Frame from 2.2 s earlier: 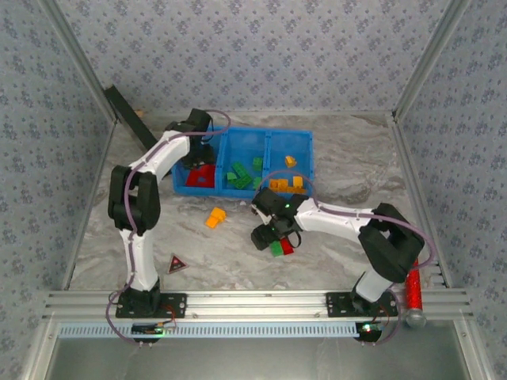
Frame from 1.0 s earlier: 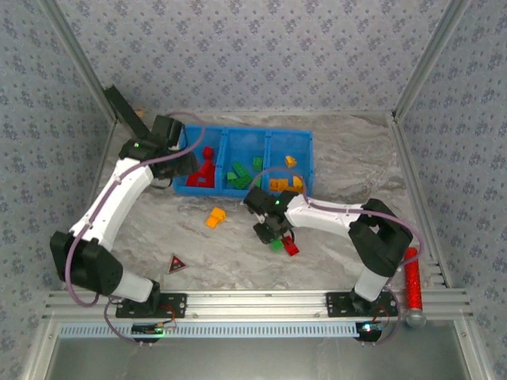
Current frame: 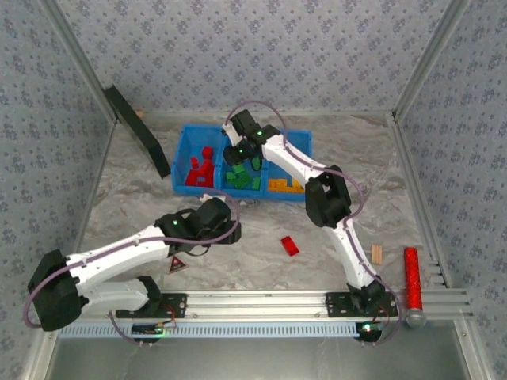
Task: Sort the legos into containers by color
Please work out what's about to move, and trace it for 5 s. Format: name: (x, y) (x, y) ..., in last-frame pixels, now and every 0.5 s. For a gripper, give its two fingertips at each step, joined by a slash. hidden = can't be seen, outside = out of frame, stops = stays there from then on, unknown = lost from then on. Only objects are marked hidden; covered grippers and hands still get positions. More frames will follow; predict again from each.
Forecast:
red lego brick: (290, 245) (290, 246) (290, 246) (288, 248) (256, 219) (227, 190) (211, 178) (203, 171) stops
robot's left gripper: (220, 229)/(236, 229) (259, 226)/(278, 226) (273, 239)/(291, 239) (281, 245)/(295, 244) (266, 243)/(273, 242) (206, 172)/(214, 170) (195, 169)/(202, 166) (196, 169)/(209, 164) (189, 150)/(204, 143) (184, 141)/(200, 133) (181, 142)/(197, 134)
robot's right gripper: (229, 159)/(235, 156) (224, 149)/(239, 141) (254, 124)/(273, 117) (277, 137)/(297, 131) (298, 152)/(319, 148) (279, 209)/(299, 215) (248, 207)/(267, 219) (220, 199)/(240, 211) (208, 207)/(230, 215) (213, 209)/(235, 216) (217, 210)/(234, 215)

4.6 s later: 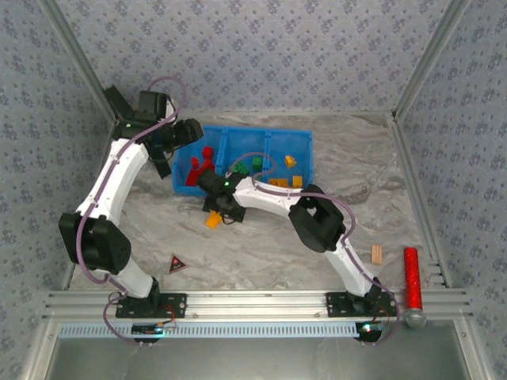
red lego brick: hidden hidden (327, 222) (327, 222) (327, 222) (327, 222) (327, 222) (327, 222) (328, 222) (325, 225) (303, 216)
orange lego brick: (218, 215) (222, 217) (232, 227) hidden hidden (286, 166) (285, 165) (285, 165) (285, 165) (285, 163) hidden
robot's left gripper: (182, 141)/(199, 133) (181, 142)/(197, 134) (179, 151)/(195, 143) (199, 176)/(217, 172) (233, 221)/(253, 220) (277, 221)/(303, 218) (304, 234)/(327, 228) (316, 223)/(335, 214) (313, 229)/(331, 219) (315, 227)/(323, 222) (302, 229)/(310, 227)
robot's right gripper: (214, 208)/(235, 215) (218, 211)/(233, 215) (224, 217)/(234, 218) (266, 180)/(278, 180) (282, 166)/(293, 165) (280, 160)/(300, 160) (298, 132)/(320, 134) (331, 144)/(355, 149) (336, 146)/(359, 152) (336, 147)/(359, 155) (346, 146)/(368, 156)

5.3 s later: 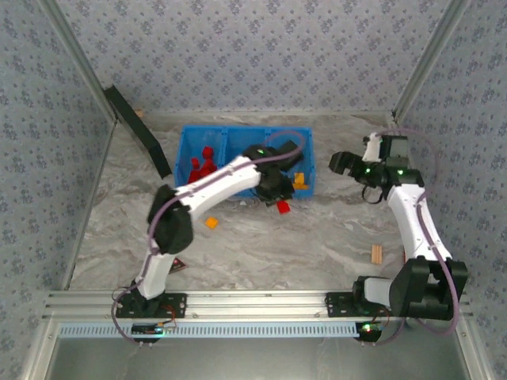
red lego brick: (282, 205) (223, 173) (200, 169) (196, 171) stops
small orange lego brick: (212, 222) (212, 222) (212, 222) hidden hidden hidden hidden hidden (293, 170) stops
robot's left gripper: (276, 203)/(284, 201) (211, 166)/(218, 164) (194, 167)/(201, 164) (192, 170)/(207, 164) (181, 150)/(197, 141) (147, 152)/(165, 141) (132, 166)/(156, 155) (131, 171)/(158, 161) (123, 178)/(153, 167) (130, 209)/(158, 202) (142, 189)/(169, 185)
robot's right gripper: (332, 162)/(355, 171) (268, 206)/(291, 203) (214, 229)/(235, 216) (206, 228)/(224, 211) (205, 230)/(219, 215) (213, 225)/(218, 219) (269, 168)/(276, 164) (283, 167)/(292, 164) (279, 159)/(299, 152) (314, 169)/(343, 164) (339, 183)/(368, 185)

